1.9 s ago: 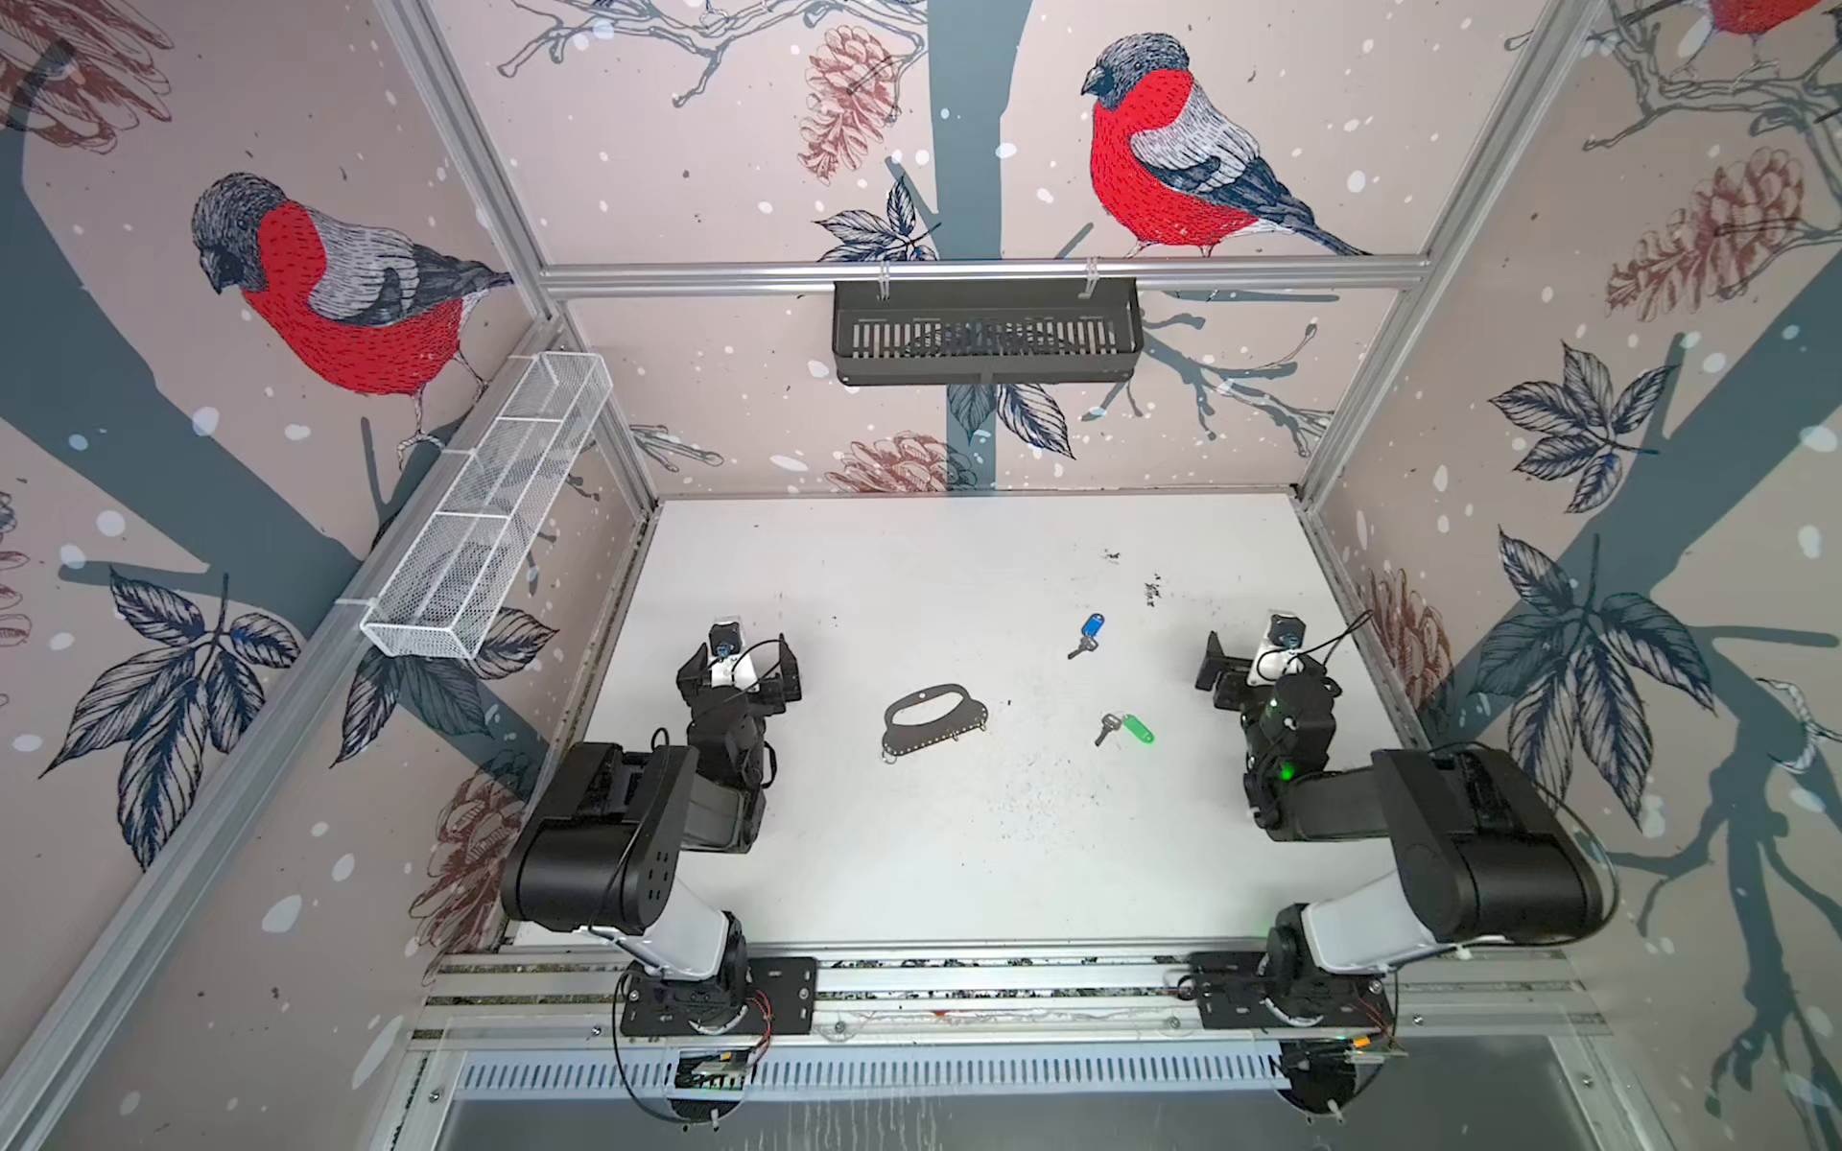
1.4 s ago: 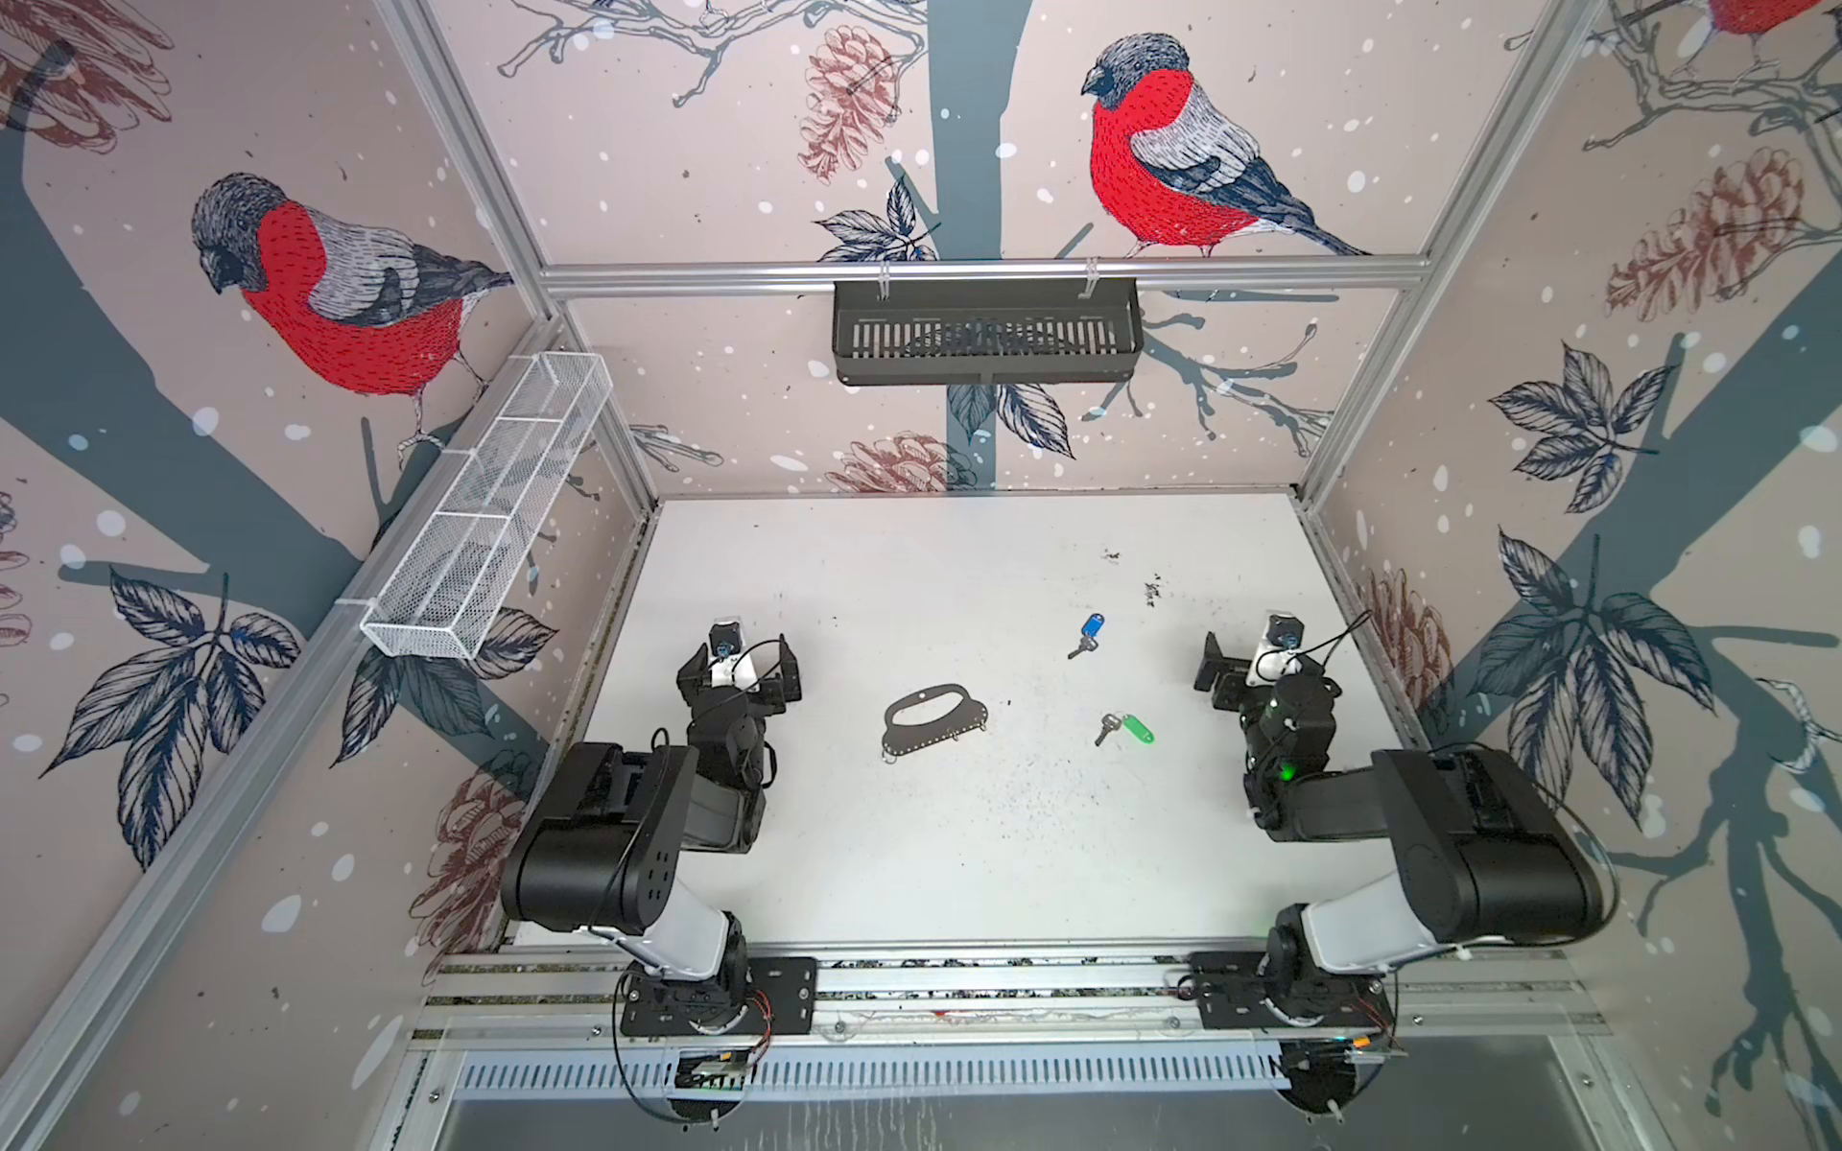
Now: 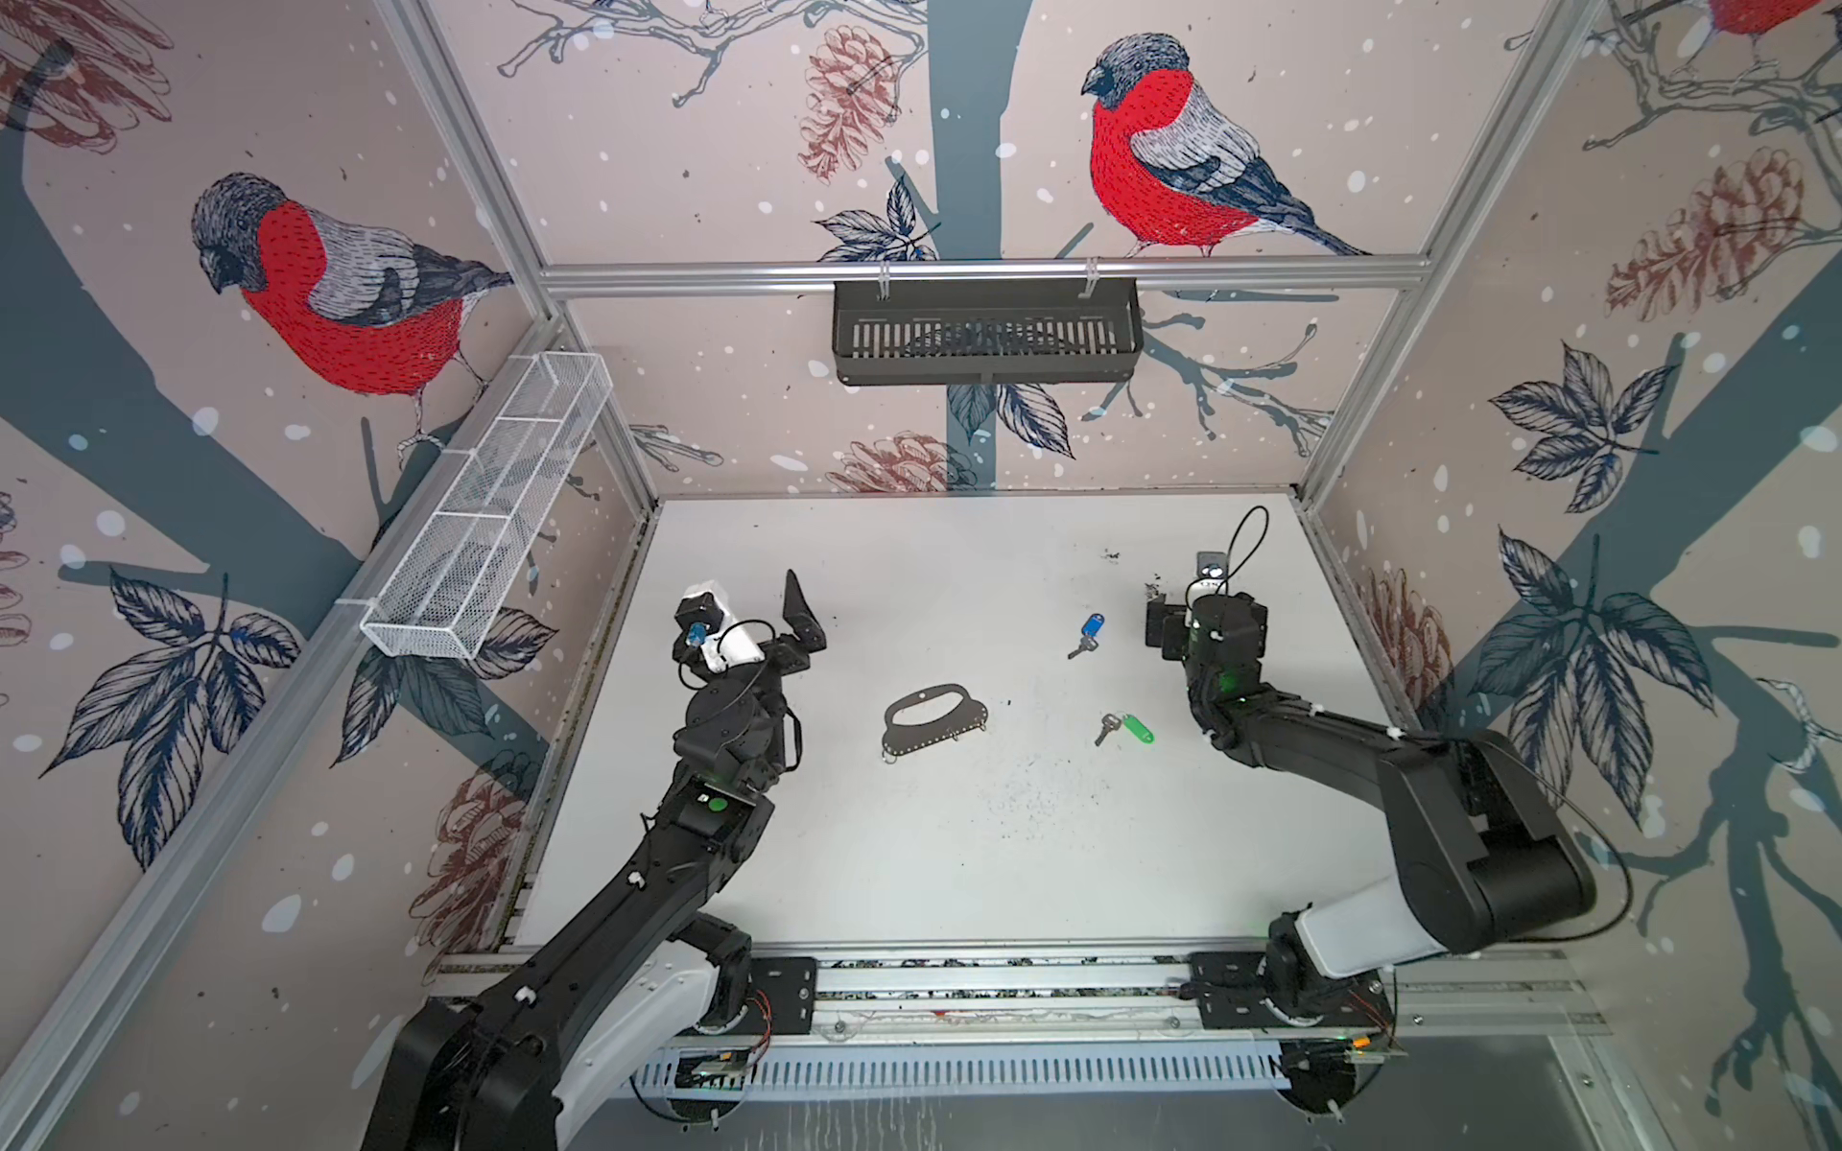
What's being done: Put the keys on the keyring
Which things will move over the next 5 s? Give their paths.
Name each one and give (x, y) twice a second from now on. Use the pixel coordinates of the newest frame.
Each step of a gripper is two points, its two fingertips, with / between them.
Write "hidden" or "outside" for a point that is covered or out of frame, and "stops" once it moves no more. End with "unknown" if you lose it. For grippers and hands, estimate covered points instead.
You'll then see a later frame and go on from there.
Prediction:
robot's left gripper: (715, 597)/(792, 576) (878, 664)/(944, 651) (952, 713)/(1004, 697) (970, 730)/(1003, 721) (976, 727)/(997, 721) (973, 727)/(987, 724) stops
robot's right gripper: (1165, 597)/(1237, 600) (1131, 581)/(1196, 582) (1137, 607)/(1193, 609) stops

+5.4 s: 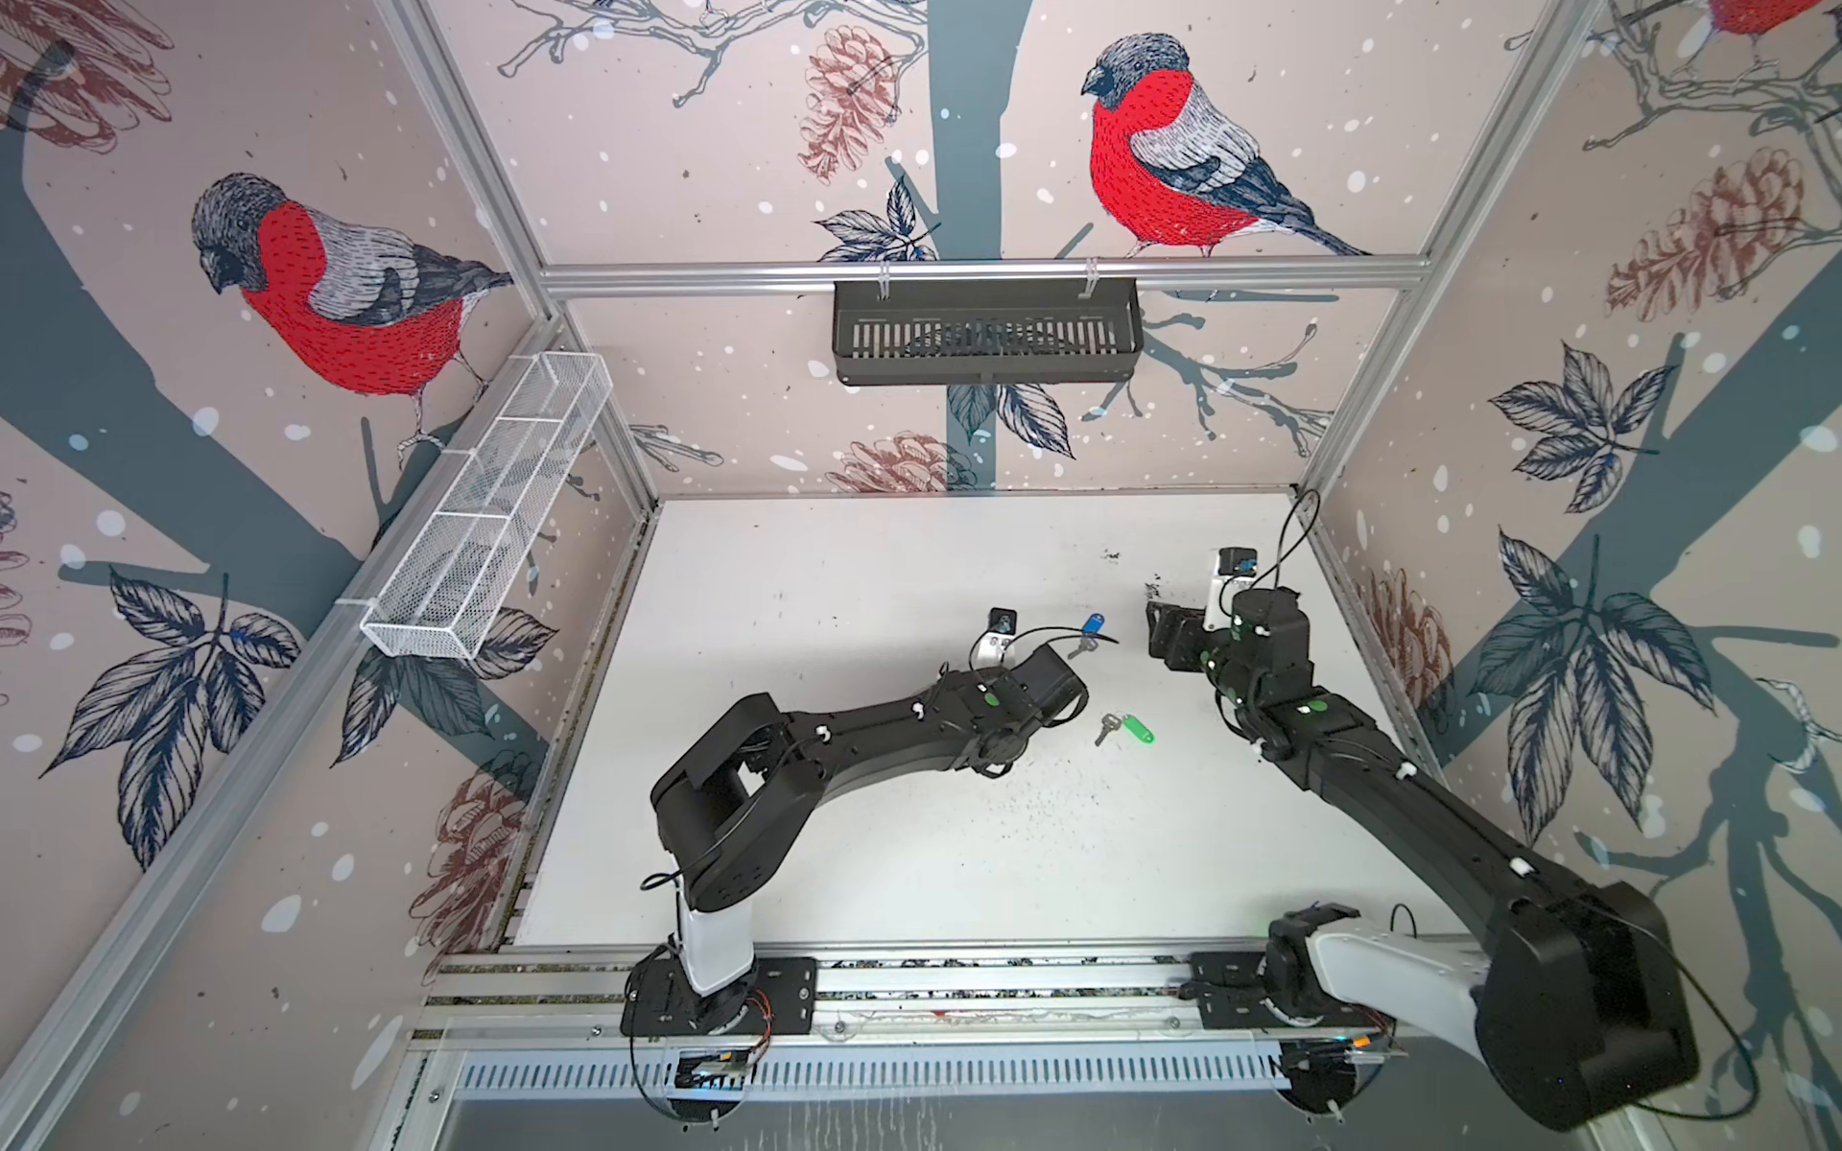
grey metal keyring plate: hidden hidden (1013, 679) (1004, 702) (995, 713) (996, 712) (1004, 721) stops
robot's left gripper: (982, 689)/(983, 689) (996, 663)/(996, 663) (1013, 653)/(1013, 654) (1010, 676)/(1010, 677) (987, 675)/(987, 676) (987, 671)/(988, 671) (1006, 678)/(1006, 678) stops
robot's right gripper: (1151, 606)/(1204, 611) (1143, 605)/(1195, 608) (1118, 607)/(1168, 604) (1106, 615)/(1154, 608) (1107, 615)/(1156, 609) (1078, 631)/(1122, 614) (1050, 661)/(1079, 628) (1018, 695)/(1040, 652) (1033, 677)/(1055, 646) (1014, 701)/(1029, 670) (1012, 696)/(1023, 675)

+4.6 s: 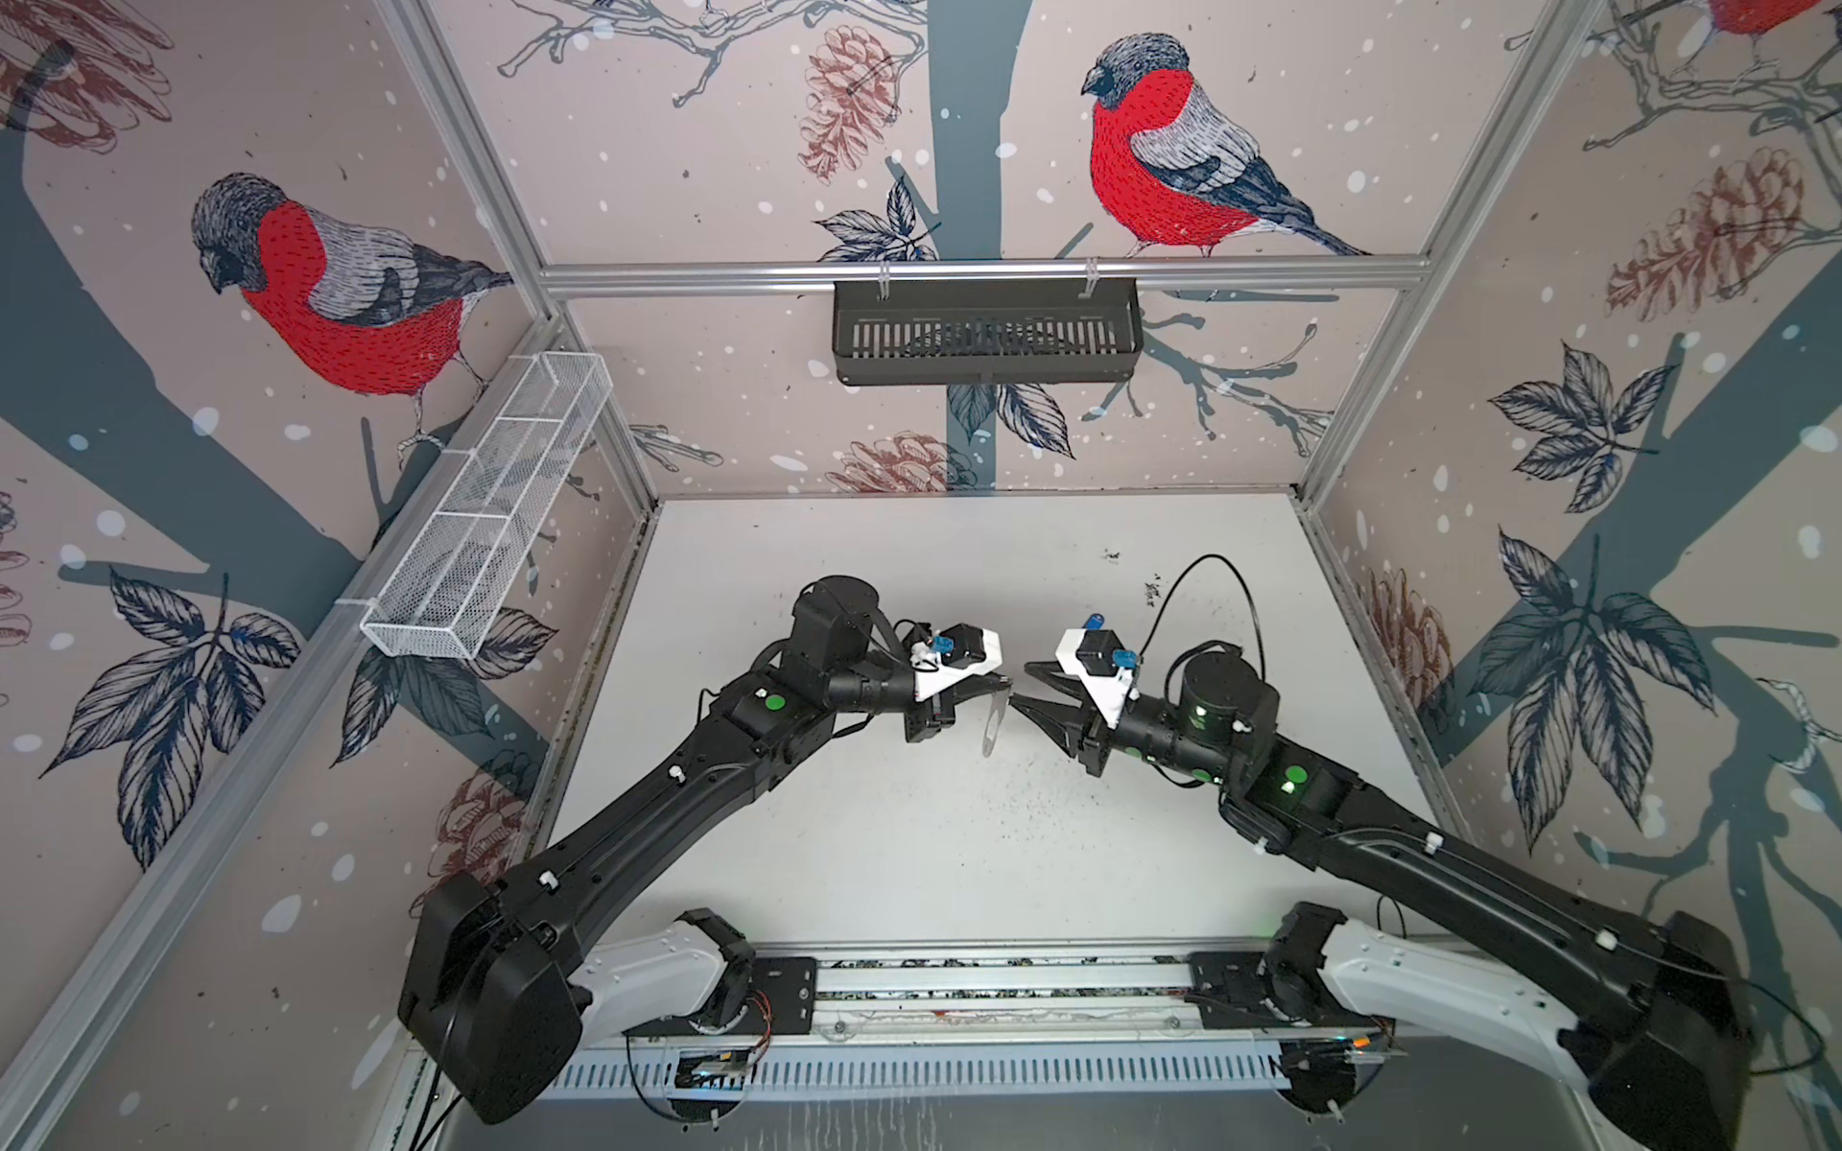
grey metal keyring plate: (993, 722) (1005, 728) (1007, 727) (1004, 727) (1002, 724) (1000, 726) (1003, 729) (1004, 718) (1004, 686) (1002, 670) (1014, 663)
robot's left gripper: (1008, 684)/(1008, 685) (1009, 687)/(1009, 688) (1009, 690)/(1009, 691) (1009, 692)/(1009, 692) (1008, 692)/(1008, 693) (1005, 694)/(1005, 695) (1002, 694)/(1003, 695) (1004, 684)/(1004, 685) (1001, 649)/(1002, 650) stops
robot's right gripper: (1012, 699)/(1026, 671) (1014, 696)/(1024, 676) (1014, 693)/(1024, 672) (1002, 696)/(1008, 679) (1007, 691)/(1012, 680) (1006, 689)/(1007, 686) (1006, 688)/(1006, 687) (1028, 672)/(1047, 639) (1003, 688)/(1033, 653) (1020, 658)/(1025, 653) (1038, 648)/(1039, 647)

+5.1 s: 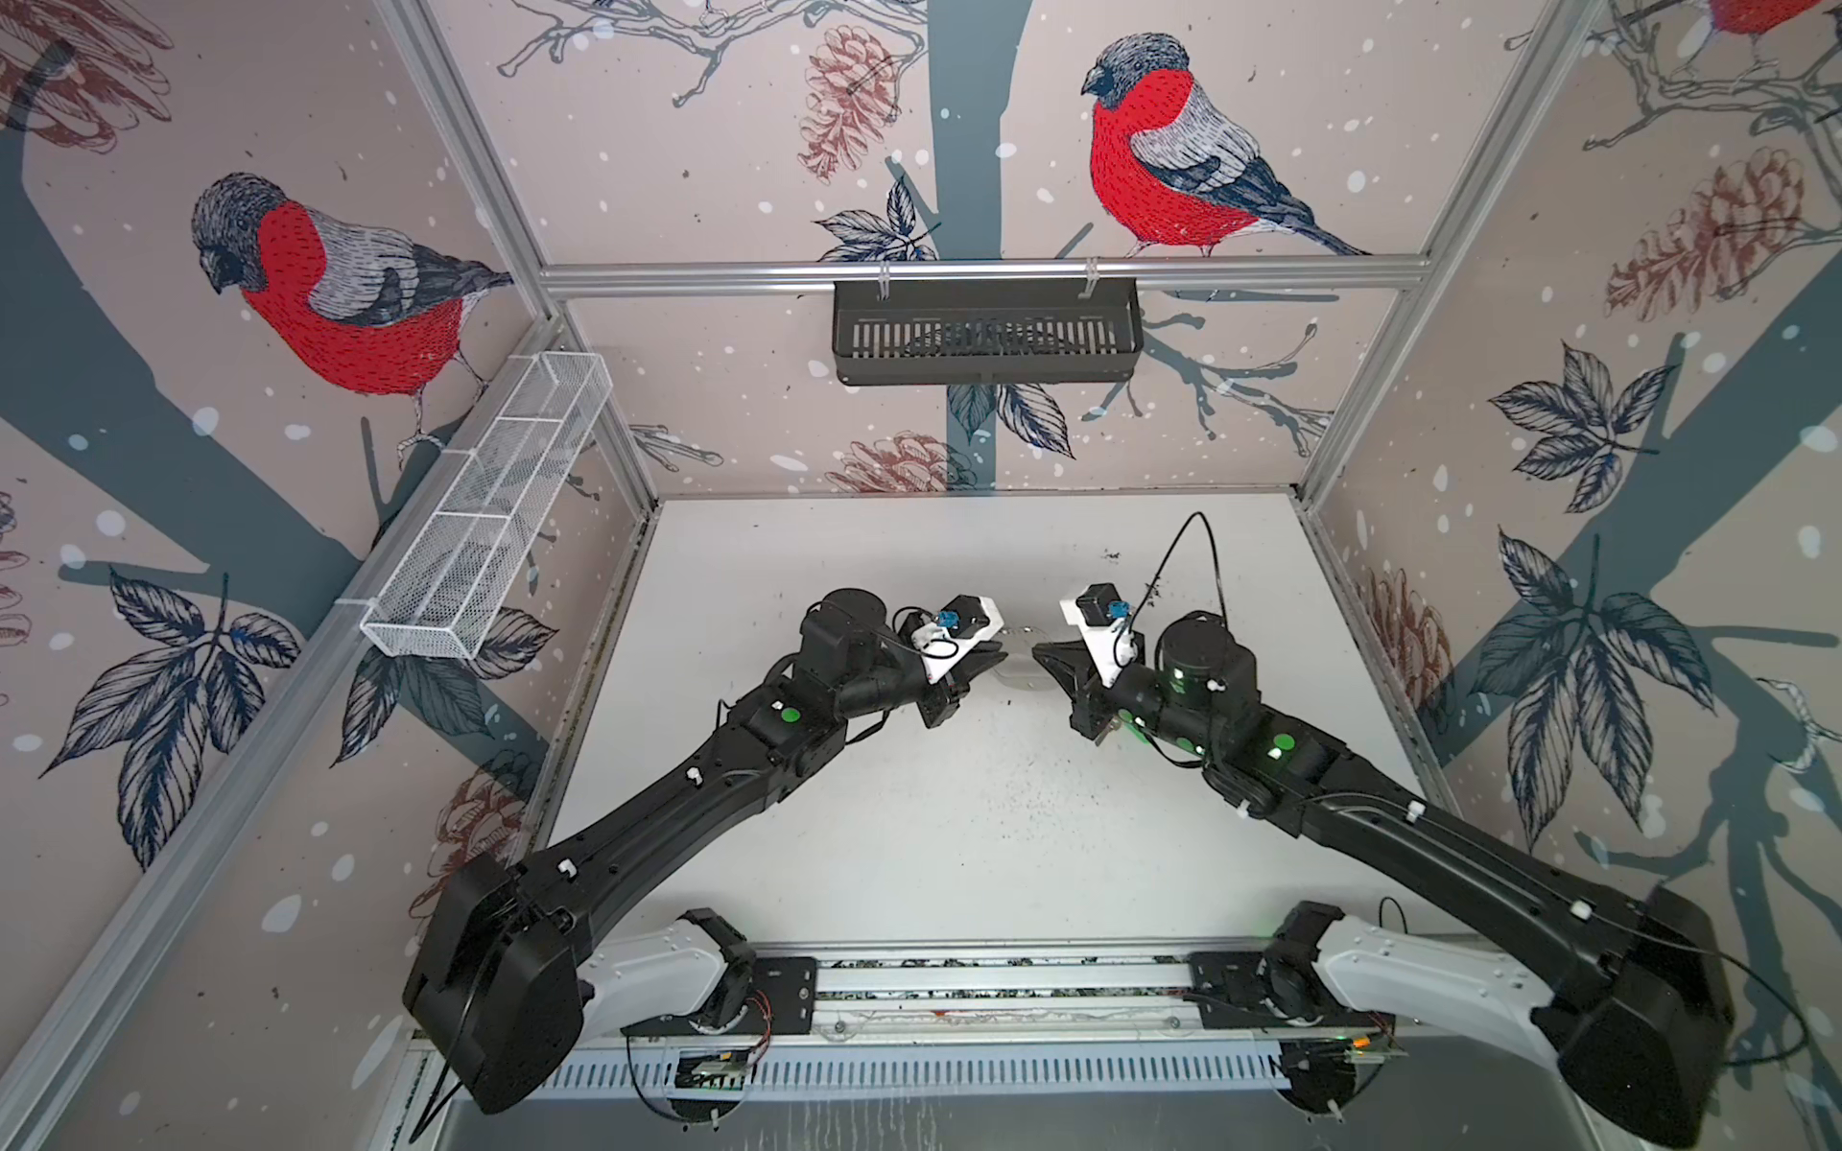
grey metal keyring plate: (1016, 662) (1016, 665) (1030, 638) (1036, 631) (1033, 632) (1027, 632) (1021, 631) stops
robot's left gripper: (1001, 647)/(1004, 655) (982, 637)/(995, 657) (982, 600)/(1000, 605) (1012, 605)/(1026, 600) (1032, 614)/(1043, 607) (1023, 612)/(1034, 606) (1024, 611)/(1030, 607) (1025, 608)/(1025, 608) (1023, 608)/(1024, 608) (1024, 625)/(1024, 625) (1010, 616)/(1021, 618)

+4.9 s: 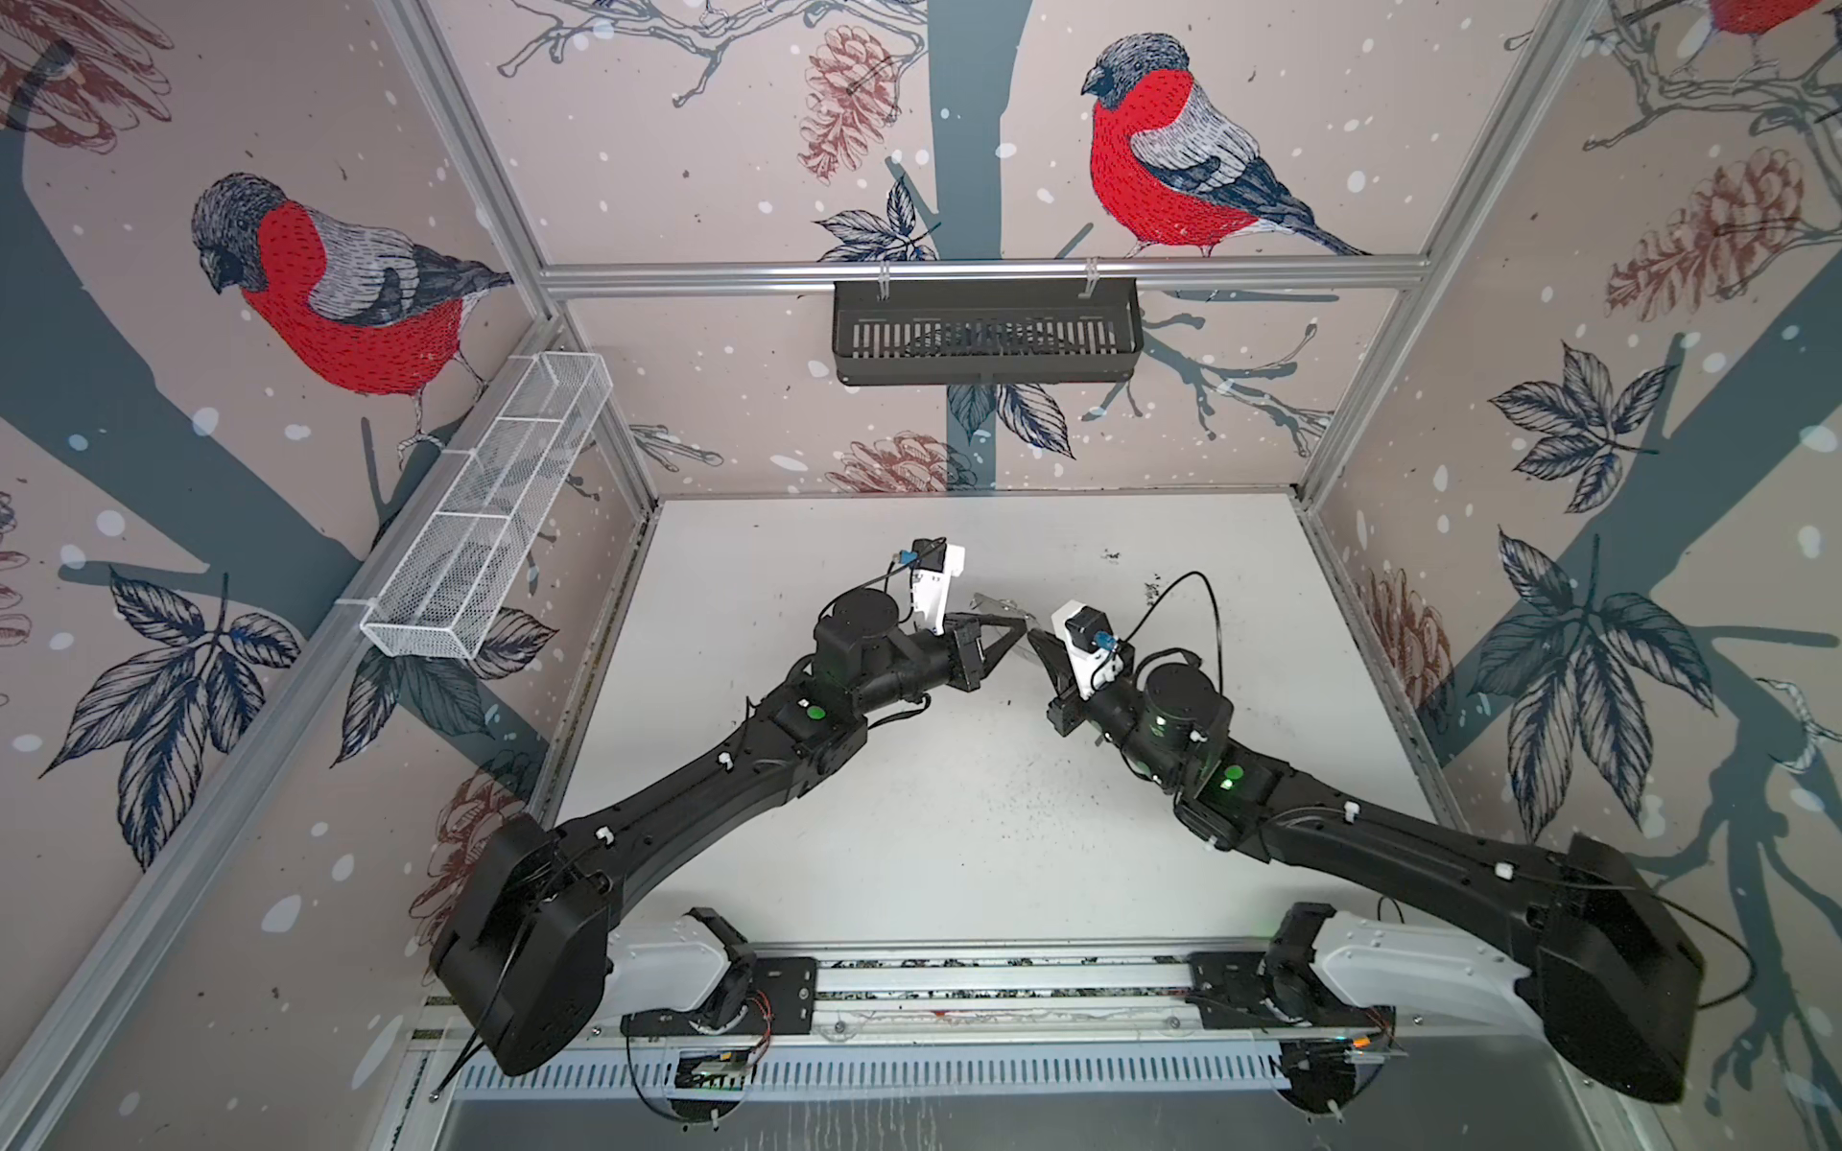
grey metal keyring plate: (1010, 624) (1010, 627) (1010, 630) (1008, 630) (1007, 630) (1007, 632) (1014, 647) (1030, 675) (1034, 706) (1009, 705) (992, 702)
robot's left gripper: (1022, 624)/(1023, 624) (999, 608)/(1020, 607) (1011, 615)/(1029, 611) (1017, 615)/(1027, 614) (1017, 617)/(1023, 616) (1016, 619)/(1016, 619) (1019, 627)/(1020, 627) (1019, 634)/(1019, 635) (1023, 672)/(1023, 672) (1020, 670)/(1020, 671) (988, 680)/(988, 681)
robot's right gripper: (1031, 635)/(1032, 634) (1031, 635)/(1032, 634) (1025, 636)/(1026, 635) (1022, 637)/(1023, 637) (1021, 639)/(1022, 639) (1022, 644)/(1024, 644) (1020, 646)/(1035, 635) (1041, 642)/(1072, 620) (1087, 626)/(1096, 619) (1078, 639)/(1091, 630) (1106, 612)/(1132, 608)

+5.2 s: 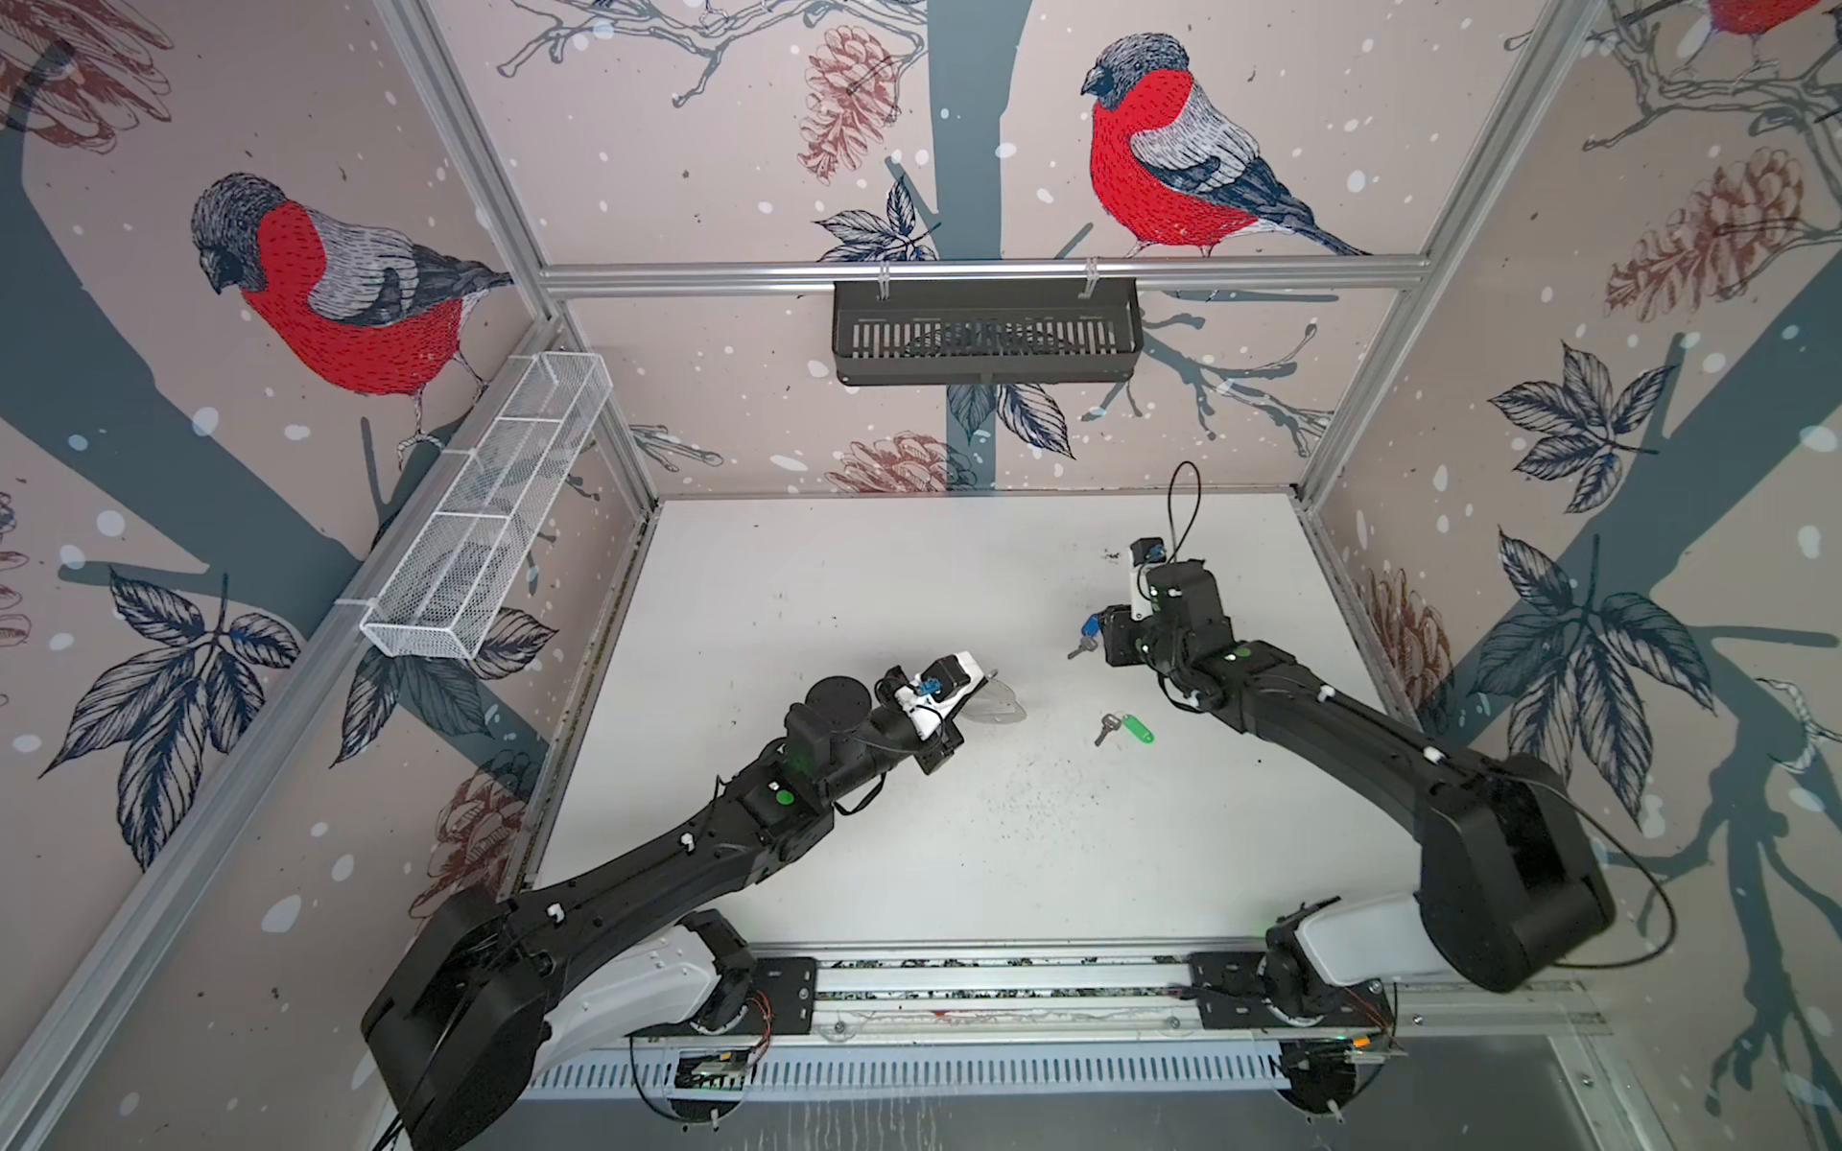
key with blue tag: (1088, 633) (1088, 633) (1088, 633) (1088, 633) (1089, 633) (1082, 626) (1061, 620) (1045, 641) (1030, 668) stops
robot's right gripper: (1099, 618)/(1123, 617) (1097, 652)/(1119, 651) (1091, 635)/(1102, 635) (1088, 636)/(1095, 636) (1090, 633)/(1091, 633) (1086, 609)/(1087, 609) (1065, 608)/(1066, 608) (1038, 644)/(1038, 644) (1028, 665)/(1029, 665) stops

